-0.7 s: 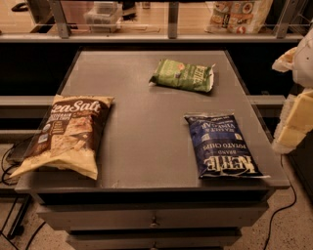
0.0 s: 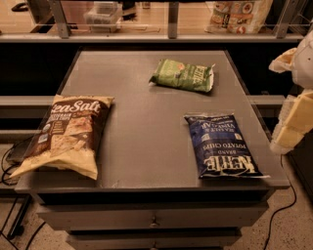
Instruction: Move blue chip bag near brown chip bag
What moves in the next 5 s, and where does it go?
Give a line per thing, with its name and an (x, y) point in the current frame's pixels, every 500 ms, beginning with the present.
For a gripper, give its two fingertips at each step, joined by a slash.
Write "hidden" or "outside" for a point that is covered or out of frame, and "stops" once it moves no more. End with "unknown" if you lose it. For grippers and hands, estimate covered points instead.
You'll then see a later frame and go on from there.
blue chip bag: (222, 146) (222, 146) (222, 146) (222, 146) (224, 148) (224, 148) (217, 133) (213, 114) (205, 112) (182, 114) (150, 118)
robot gripper: (270, 67)/(275, 150) (251, 83)/(256, 161) (231, 98)/(236, 172) (217, 114)/(222, 183) (215, 128)/(216, 185) (216, 130)/(216, 169) (212, 116)/(213, 140) (208, 97)/(211, 111) (200, 95)/(204, 109) (178, 98)/(182, 112) (147, 103)/(150, 117)

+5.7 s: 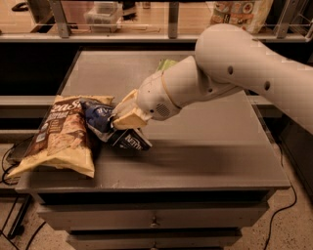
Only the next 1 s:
blue chip bag: (113, 125) (104, 128) (104, 137)
brown chip bag: (66, 135) (58, 134) (58, 135)
robot gripper: (112, 113)/(114, 125) (105, 111)/(106, 134) (112, 95)/(106, 151)

